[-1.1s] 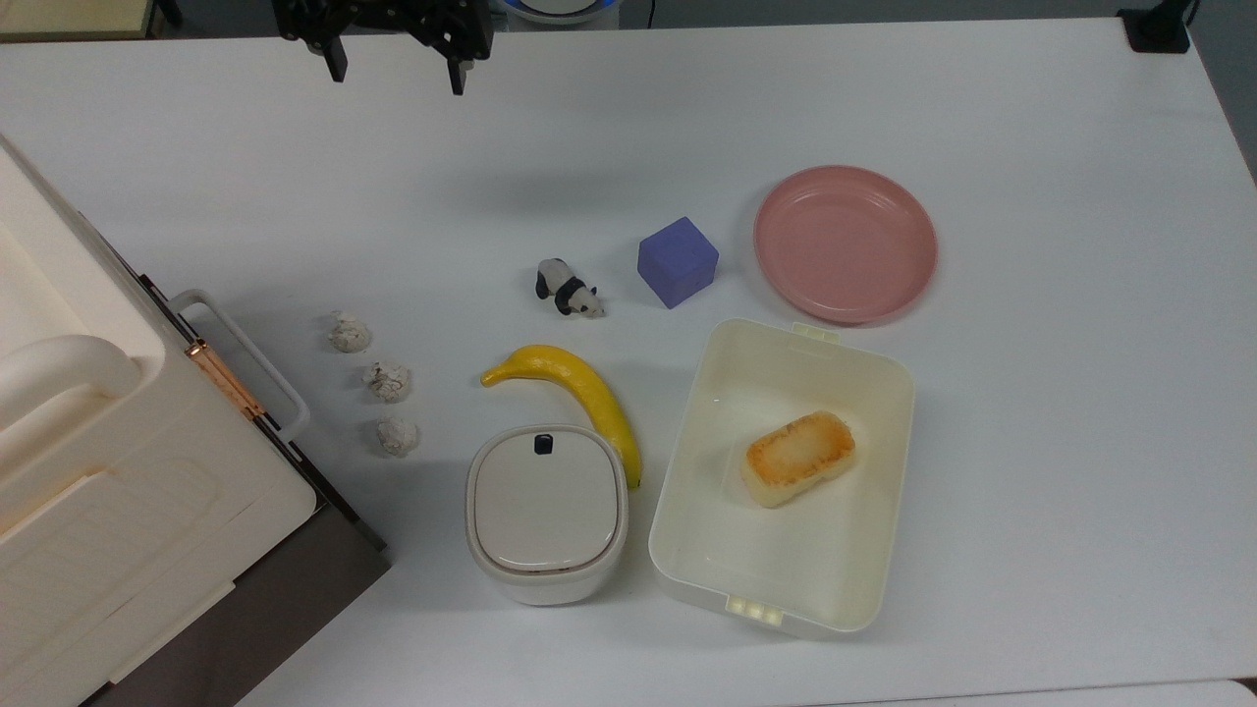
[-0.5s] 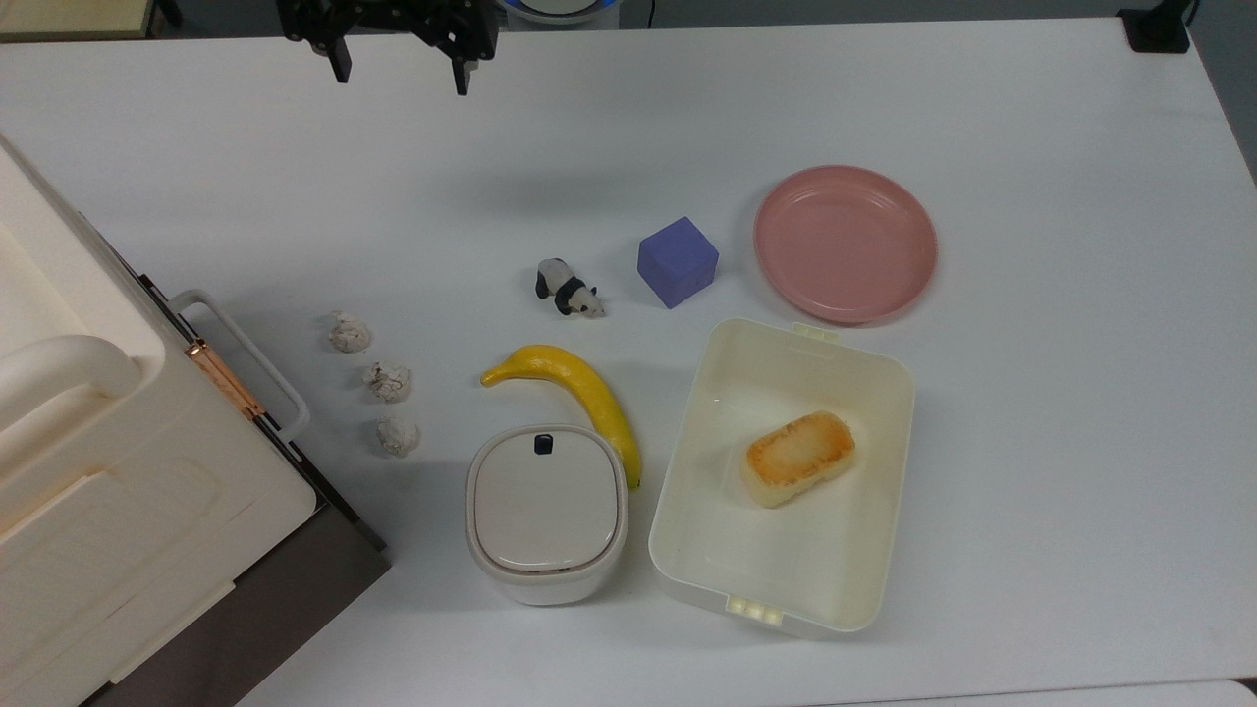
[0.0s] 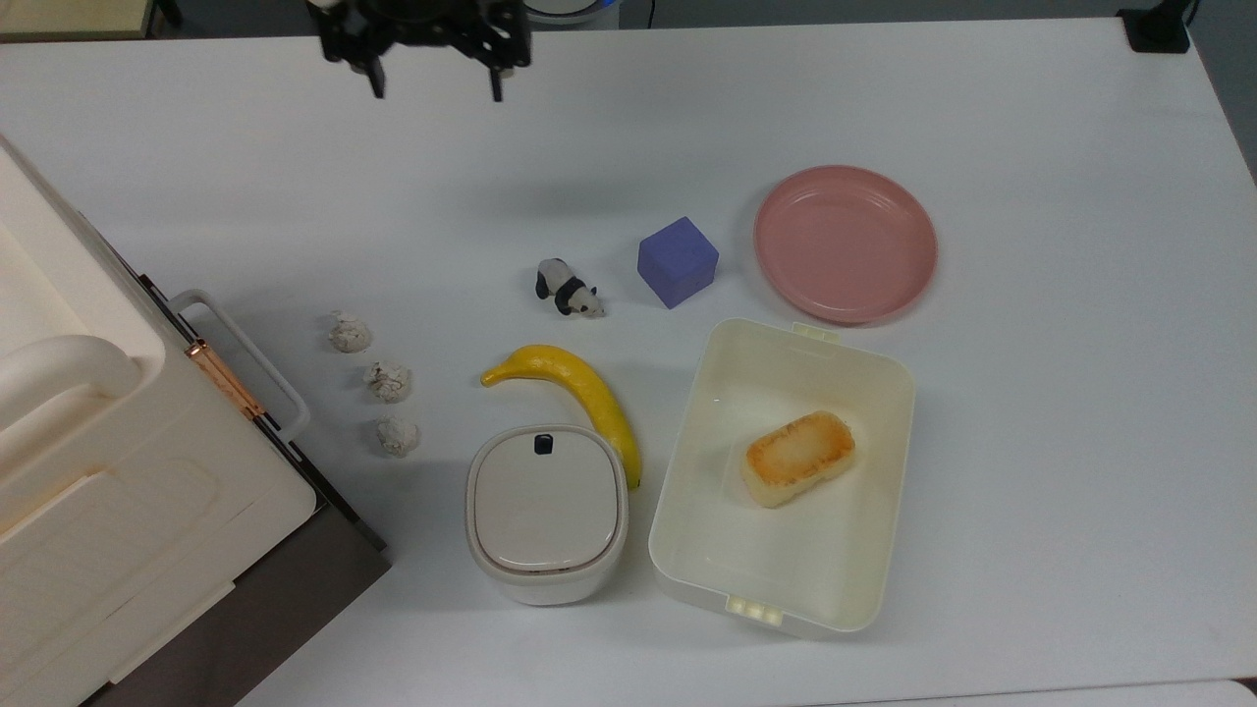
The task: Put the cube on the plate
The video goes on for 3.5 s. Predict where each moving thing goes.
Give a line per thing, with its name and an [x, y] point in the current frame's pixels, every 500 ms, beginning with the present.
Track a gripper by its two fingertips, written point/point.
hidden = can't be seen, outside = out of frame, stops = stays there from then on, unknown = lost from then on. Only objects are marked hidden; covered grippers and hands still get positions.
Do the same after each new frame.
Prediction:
purple cube: [678, 261] [678, 261] [678, 261] [677, 263] [690, 258] [755, 231] [831, 227] [833, 236]
gripper: [386, 90]/[491, 95] [549, 156]/[639, 134] [638, 225]/[713, 194] [641, 270]/[703, 243] [655, 269]/[699, 251] [754, 222]/[800, 207] [809, 227]/[873, 216] [773, 191]/[858, 187]

